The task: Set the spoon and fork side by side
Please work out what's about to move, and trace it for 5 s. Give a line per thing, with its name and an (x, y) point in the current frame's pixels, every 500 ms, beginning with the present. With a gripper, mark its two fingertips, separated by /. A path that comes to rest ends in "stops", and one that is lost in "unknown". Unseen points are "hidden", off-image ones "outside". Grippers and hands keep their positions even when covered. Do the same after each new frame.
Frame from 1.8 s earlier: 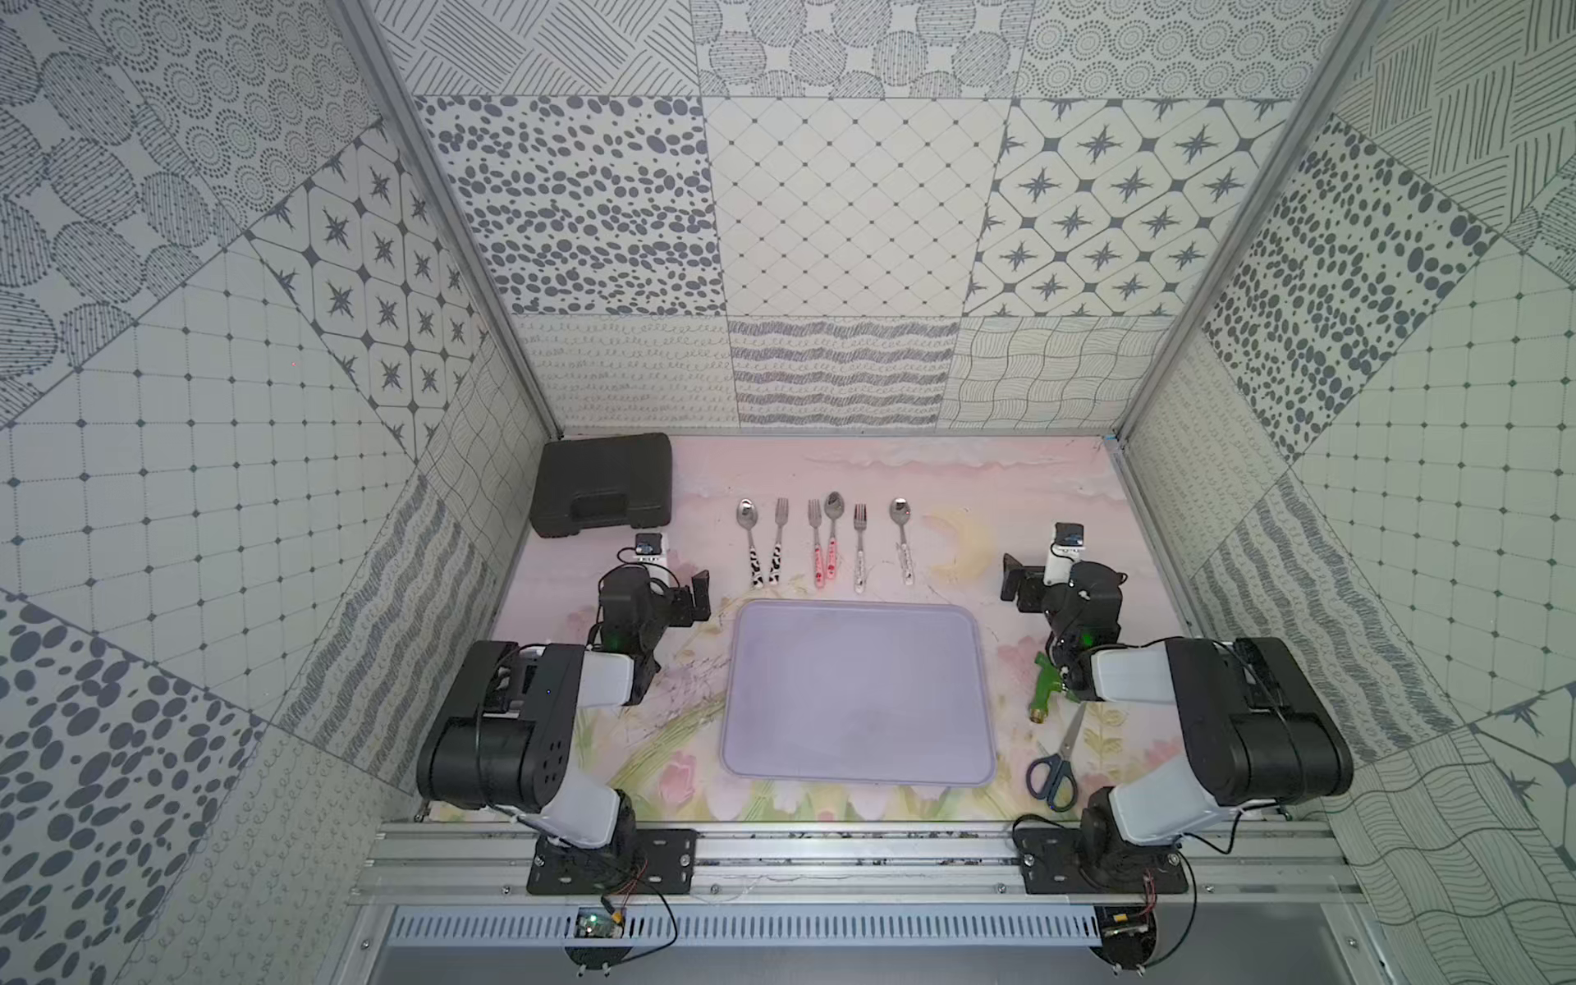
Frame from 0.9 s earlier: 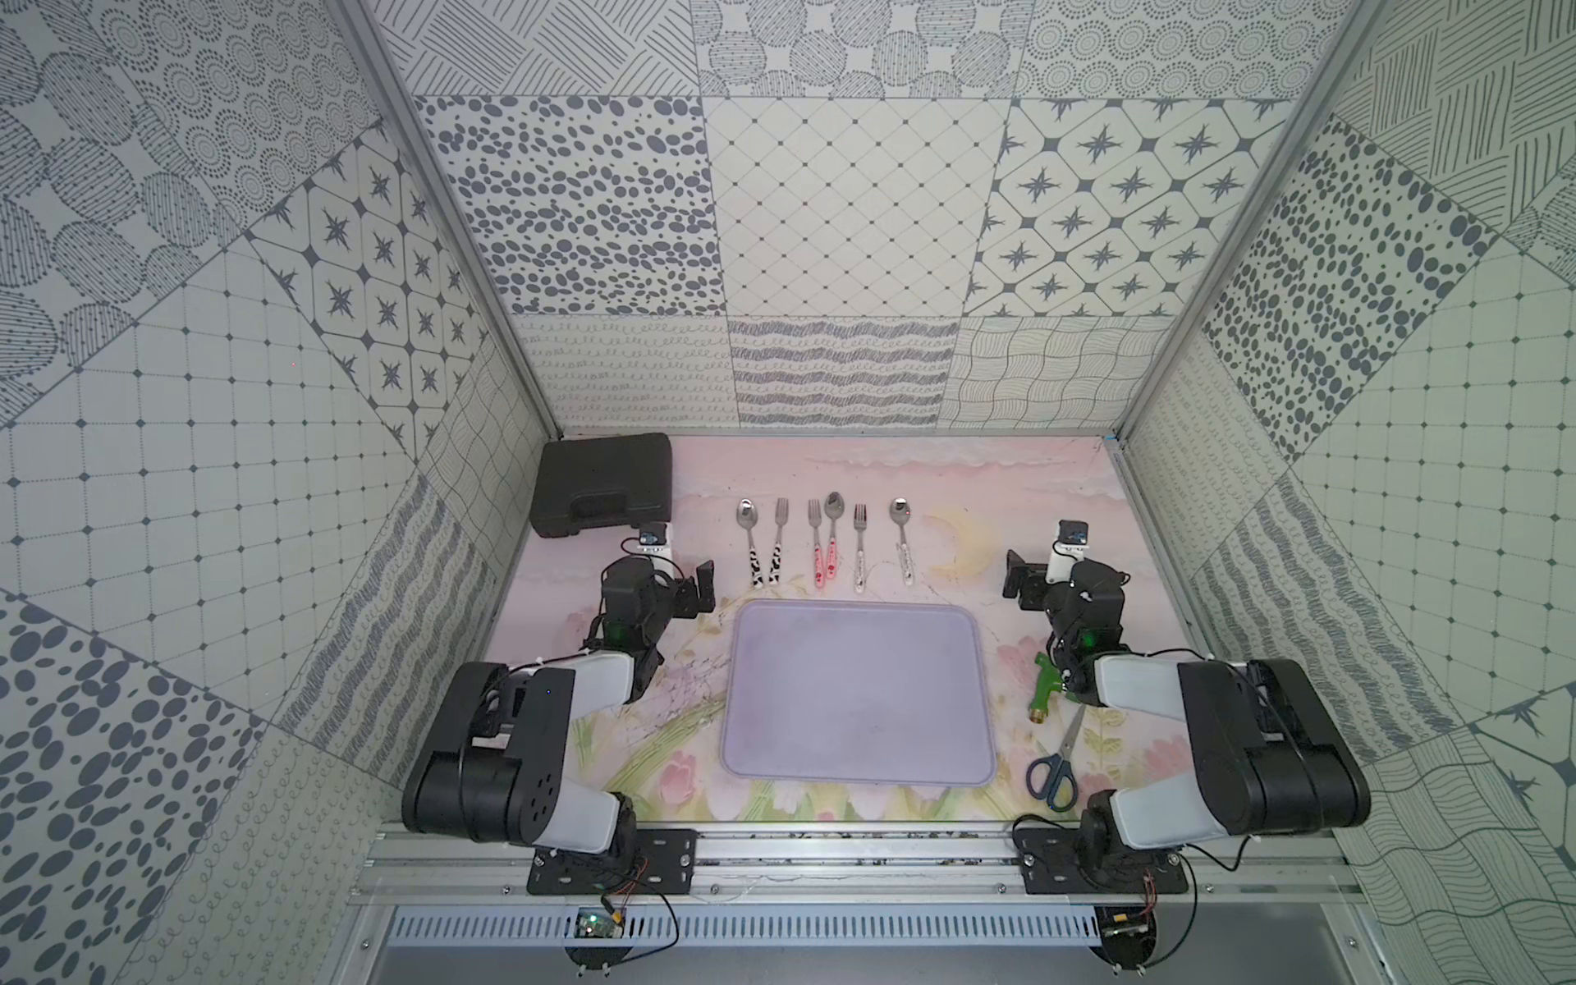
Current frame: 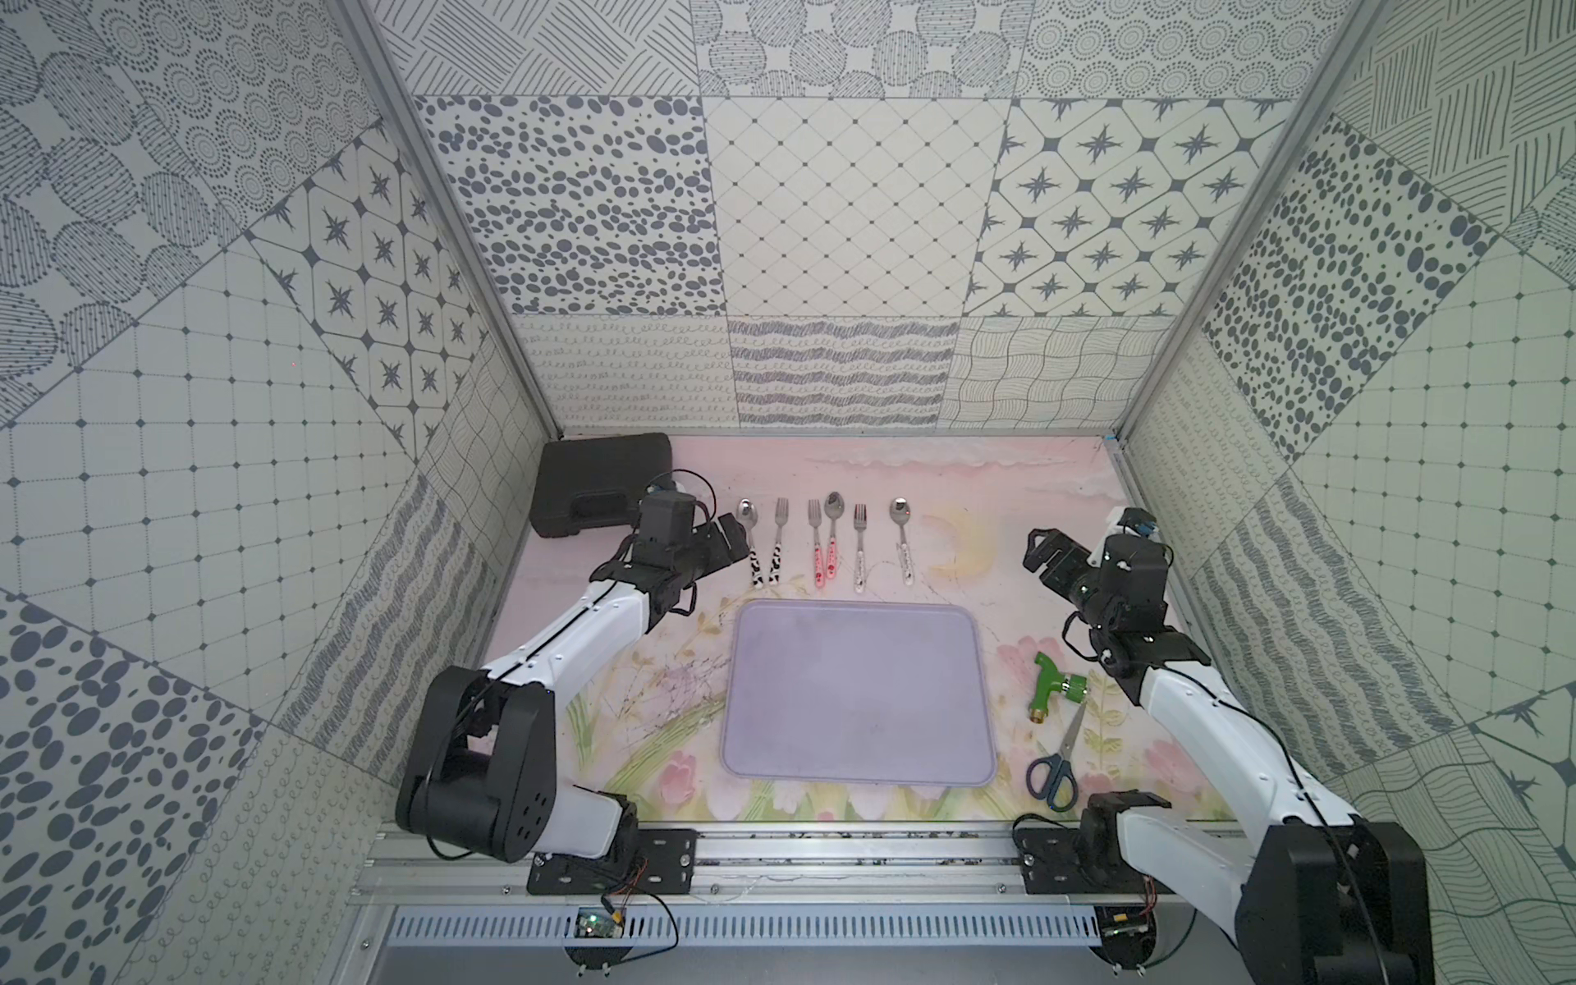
fork with black-and-white handle: (778, 542) (778, 542) (778, 542) (778, 542) (778, 542) (780, 543) (782, 569) (774, 622) (762, 666) (757, 693) (756, 703)
left gripper: (744, 549)/(729, 517) (755, 559)/(762, 538) (764, 566)/(785, 555) (767, 565)/(785, 558) (771, 564)/(784, 560) (774, 566)/(784, 564) (772, 599)/(783, 595) (762, 664)/(774, 659) (750, 715)/(762, 710) (746, 744)/(759, 739) (746, 756)/(759, 749)

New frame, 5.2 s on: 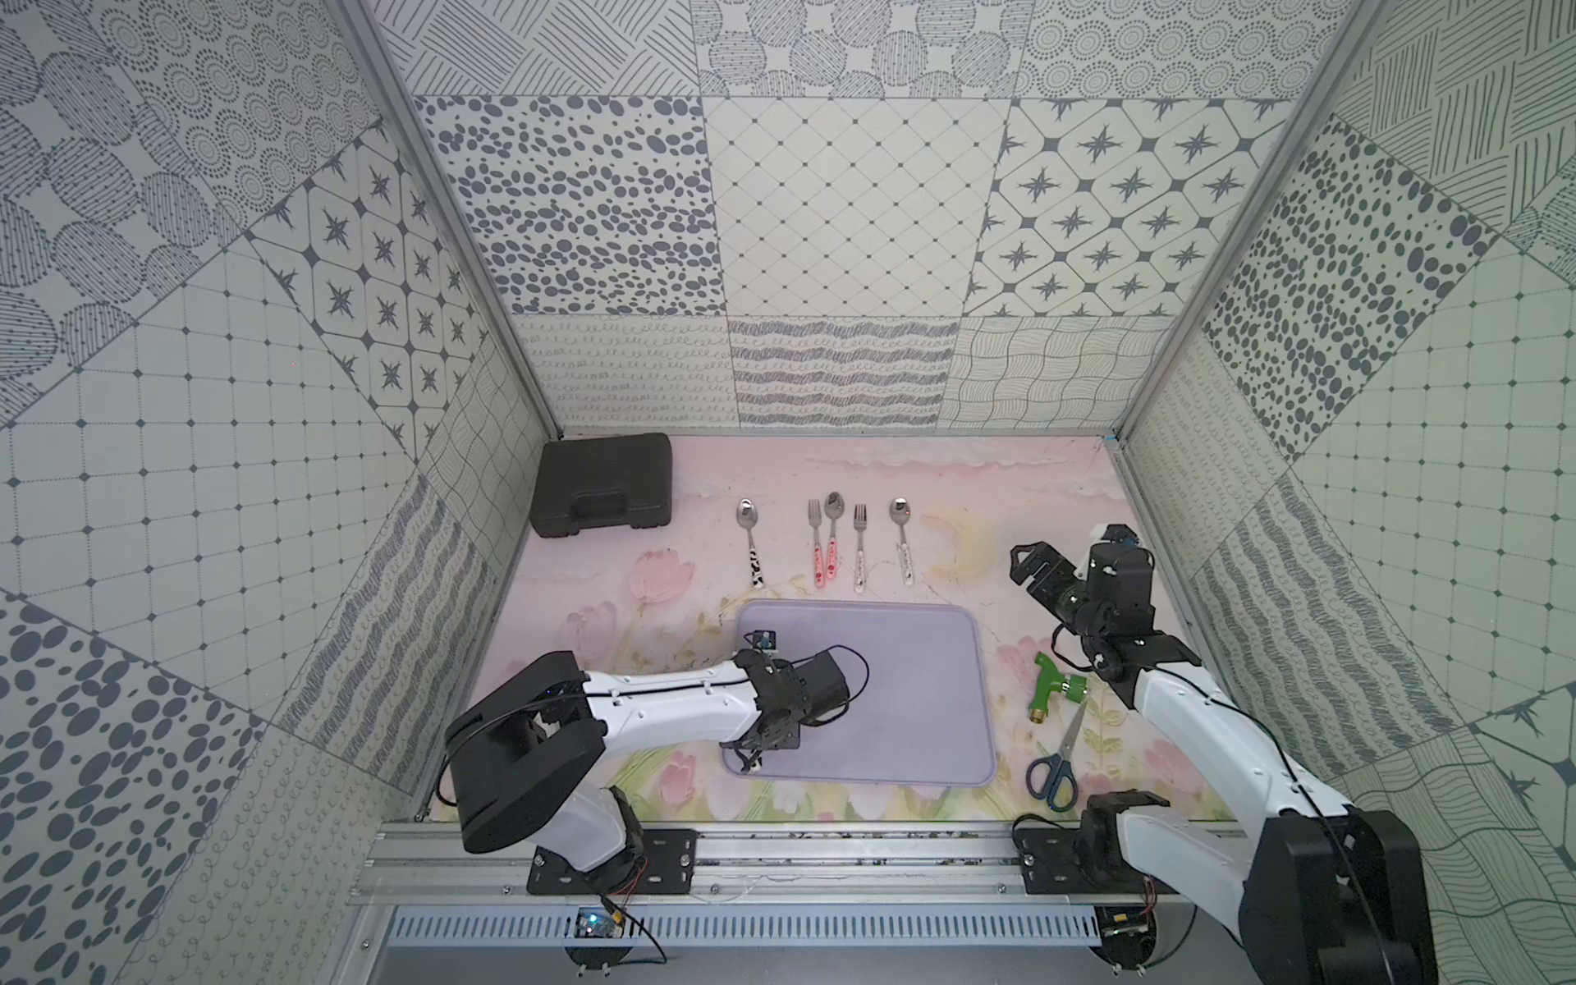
spoon with black-and-white handle: (751, 542) (751, 542) (751, 542) (751, 542) (751, 542) (751, 542) (751, 542) (756, 542) (758, 542) (765, 559) (774, 597)
left gripper: (746, 758)/(759, 751) (744, 761)/(761, 751) (737, 747)/(761, 740) (737, 689)/(760, 681) (741, 629)/(760, 619) (746, 584)/(763, 574) (749, 574)/(763, 569) (751, 571)/(761, 569) (751, 571)/(761, 569) (755, 595)/(768, 590) (763, 640)/(776, 634)

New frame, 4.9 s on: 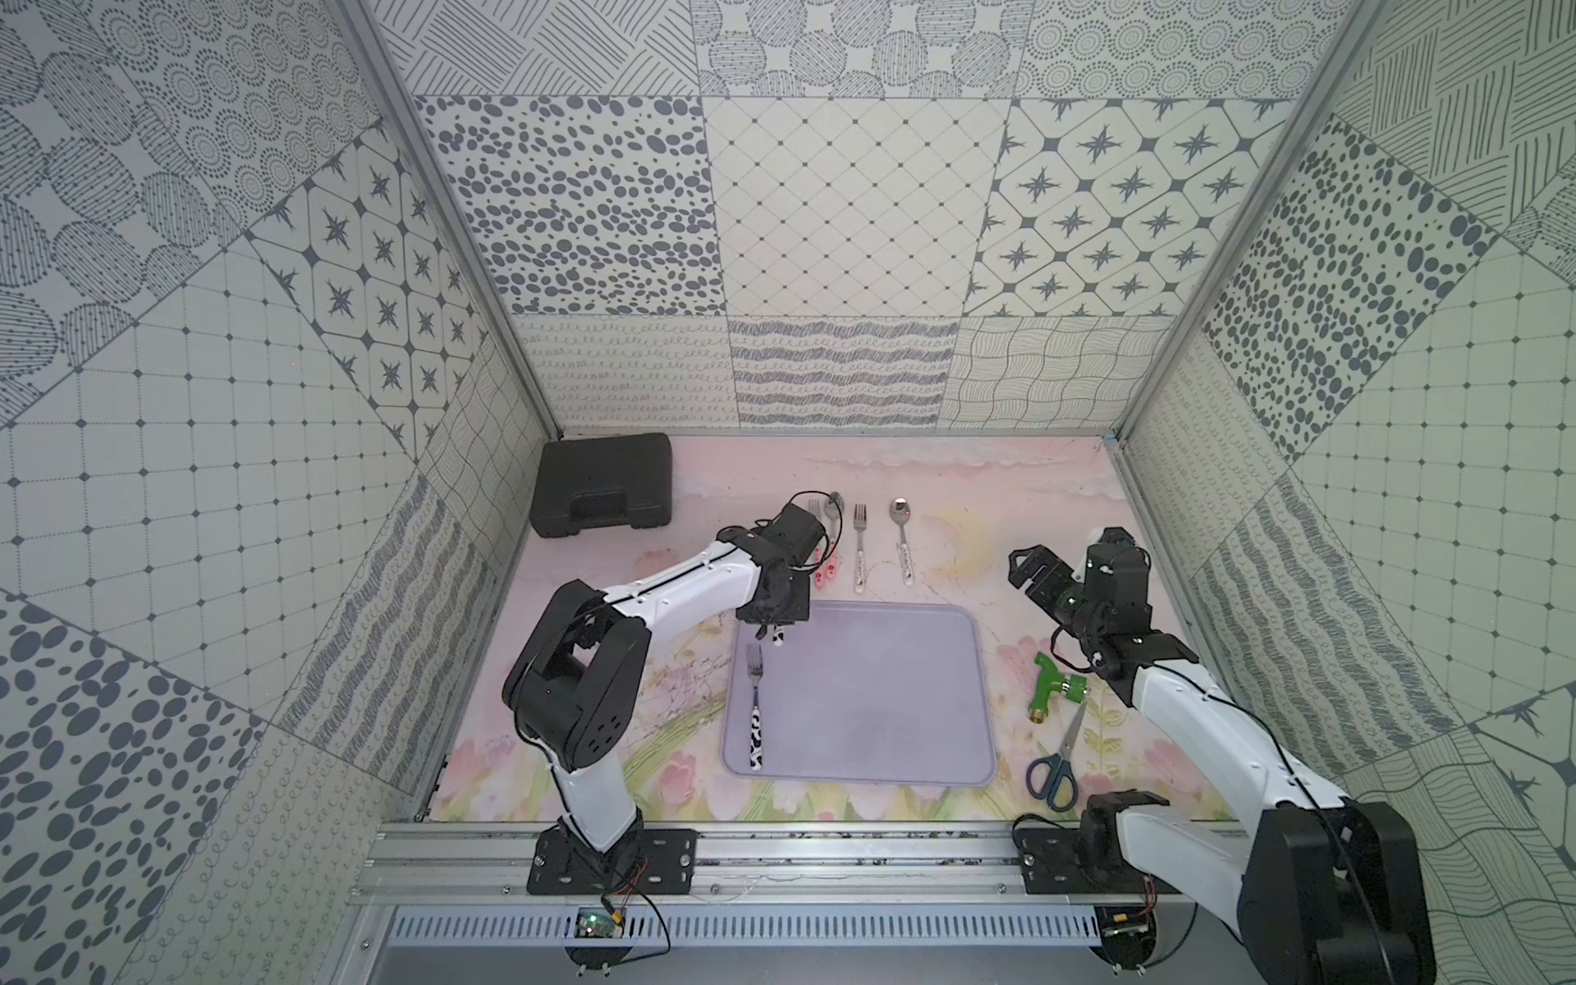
spoon with black-and-white handle: (773, 589) (775, 629) (776, 669) (776, 699) stops
left gripper: (763, 630)/(776, 625) (763, 676)/(776, 669) (763, 721)/(776, 713) (761, 754)/(776, 746) (761, 766)/(776, 756) (760, 768)/(779, 758) (757, 758)/(782, 748) (763, 722)/(786, 710) (774, 669)/(796, 656) (791, 606)/(812, 595) (801, 572)/(820, 565)

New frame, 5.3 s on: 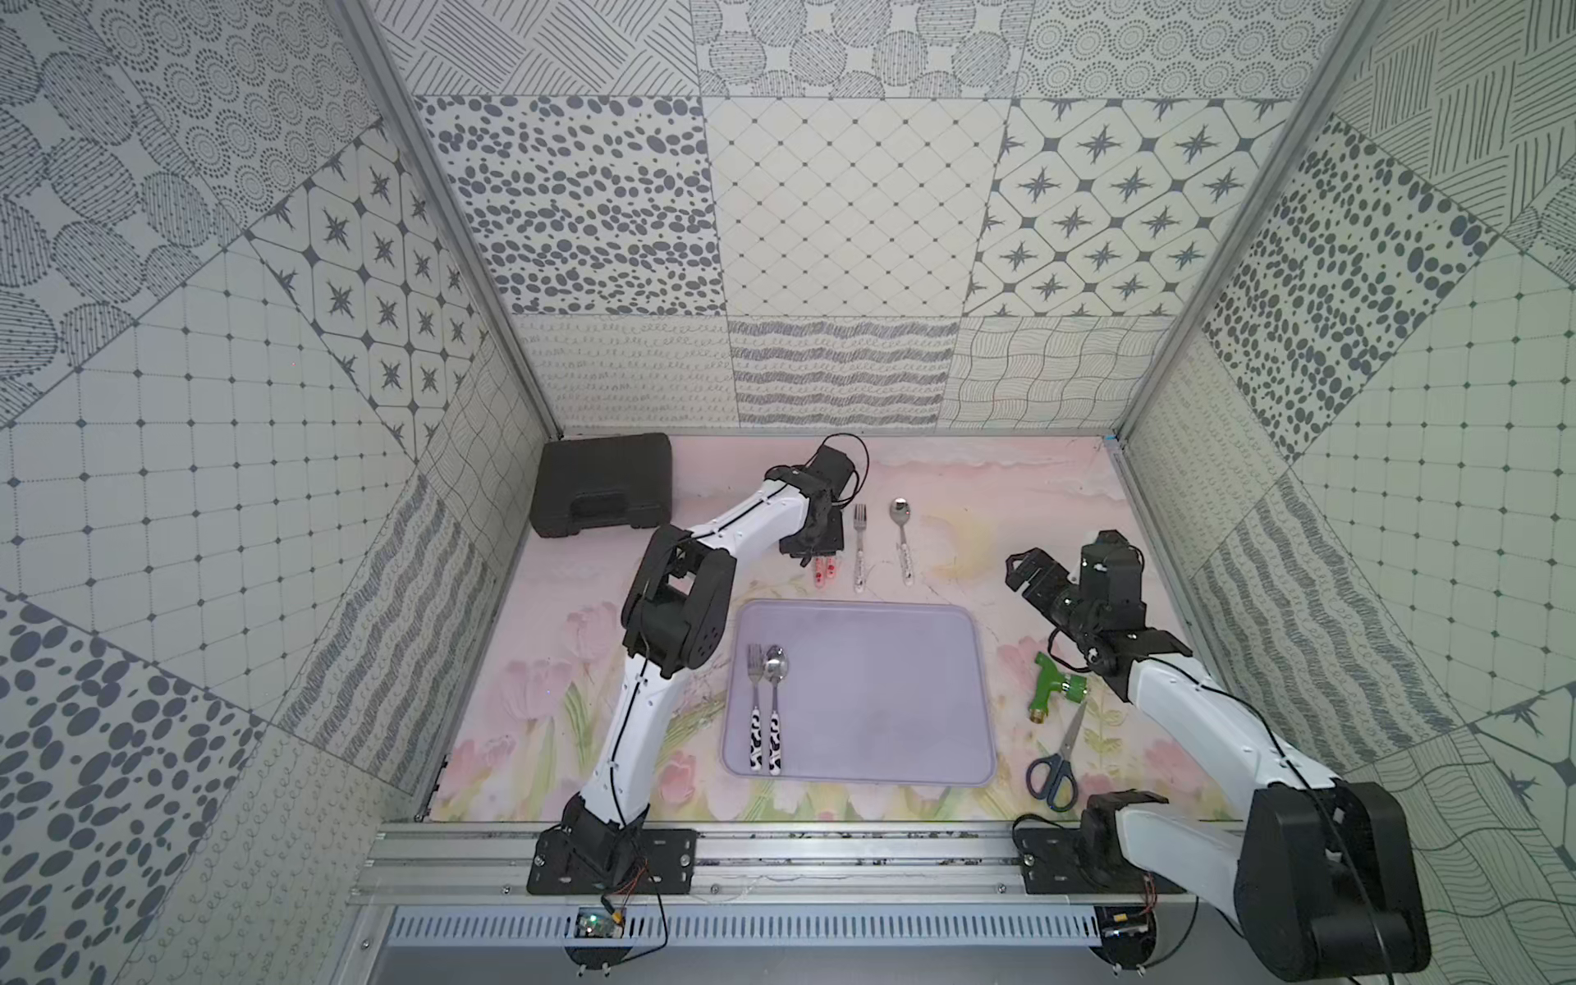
fork with pink handle: (815, 542) (813, 542) (812, 541) (811, 547) (814, 578) (817, 627) (821, 676) (824, 703) stops
left gripper: (803, 564)/(820, 559) (805, 562)/(816, 559) (802, 561)/(814, 559) (801, 571)/(814, 567) (803, 606)/(815, 601) (804, 660)/(817, 654) (806, 716)/(821, 708) (810, 747)/(824, 740) (815, 756)/(827, 749) stops

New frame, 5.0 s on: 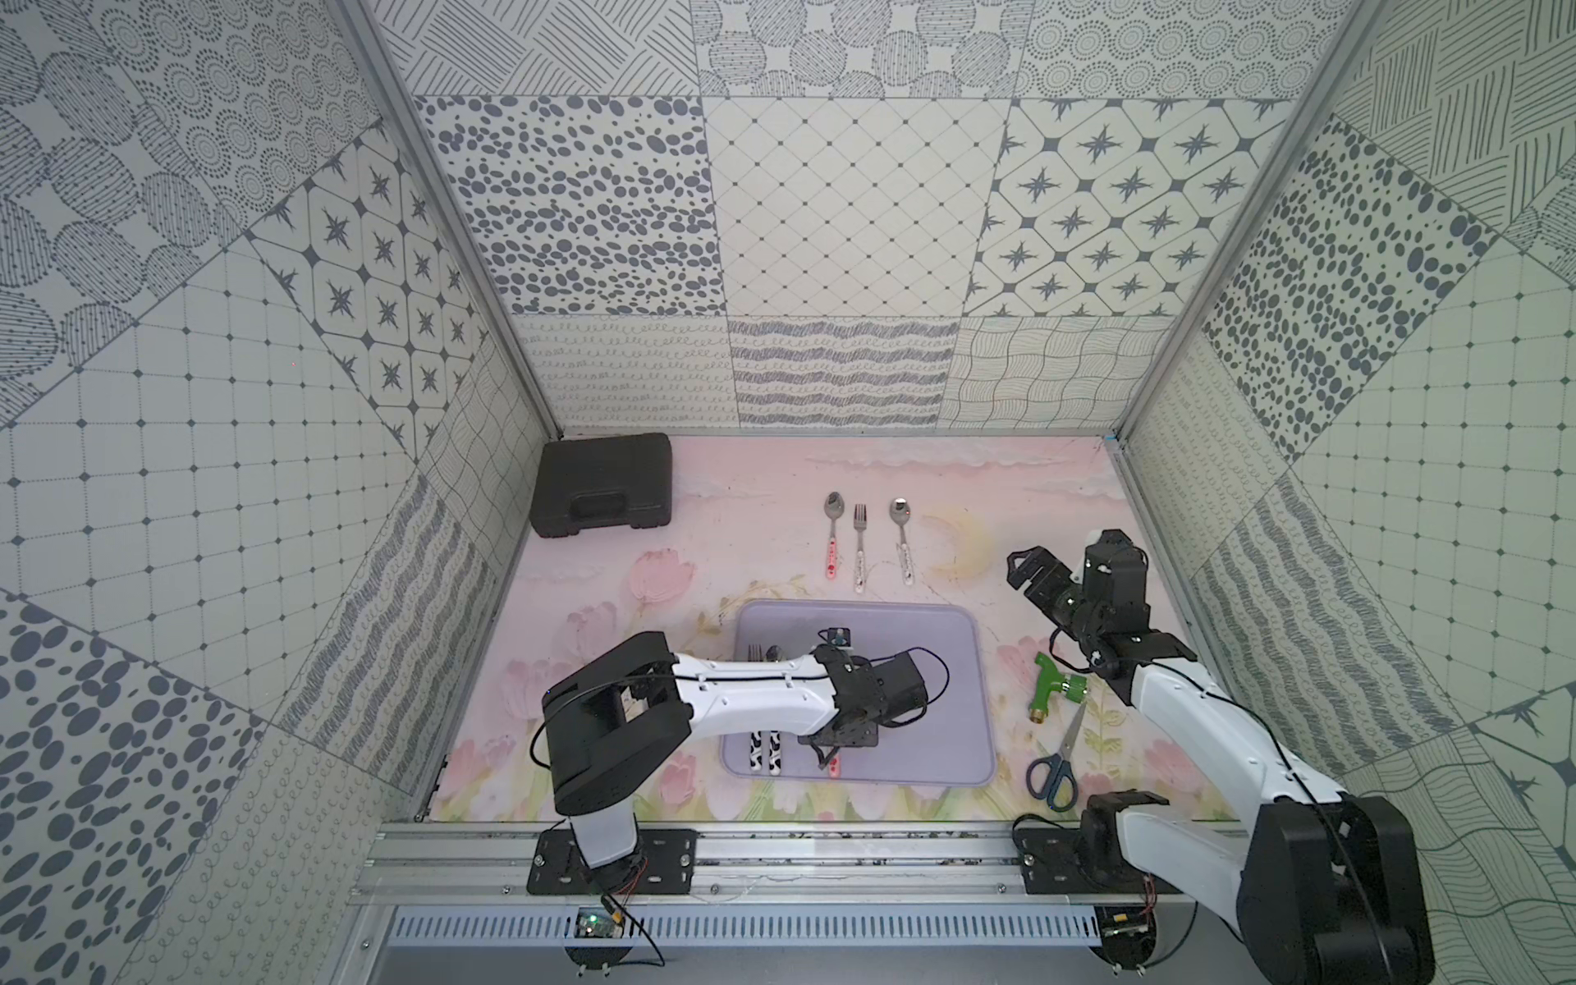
spoon with pink handle: (832, 534) (832, 534) (832, 534) hidden (832, 534) (832, 534) (832, 534) (828, 537) (828, 554) (837, 590) (845, 633)
left gripper: (820, 761)/(837, 751) (826, 730)/(846, 720) (818, 652)/(837, 642) (818, 595)/(837, 585) (819, 574)/(837, 565) (823, 568)/(836, 561) (824, 566)/(835, 561) (817, 572)/(830, 567) (814, 594)/(827, 588) (821, 639)/(833, 630) (830, 691)/(842, 681)

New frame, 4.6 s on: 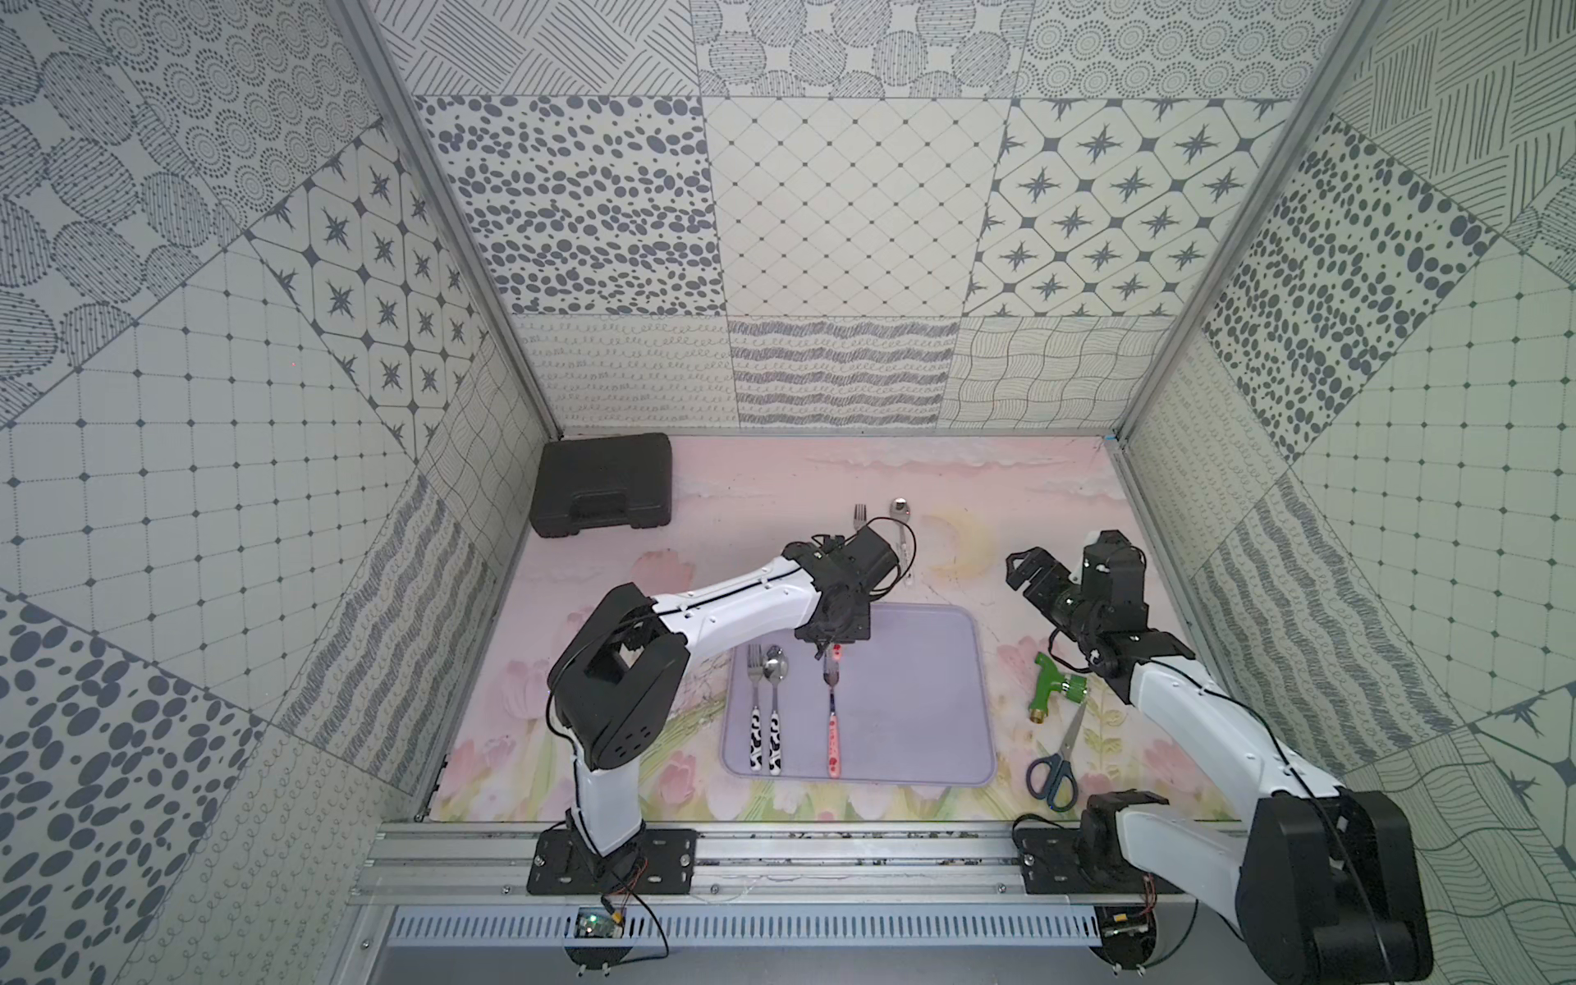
spoon with pink handle: (840, 601) (847, 645) (850, 678) (852, 707) stops
left gripper: (823, 653)/(835, 643) (832, 704)/(845, 694) (835, 740)/(849, 730) (837, 773)/(852, 761) (837, 781)/(850, 771) (839, 784)/(851, 774) (840, 786)/(852, 776) (840, 786)/(852, 776) (838, 788)/(855, 777) (842, 779)/(862, 767) (847, 768)/(867, 756)

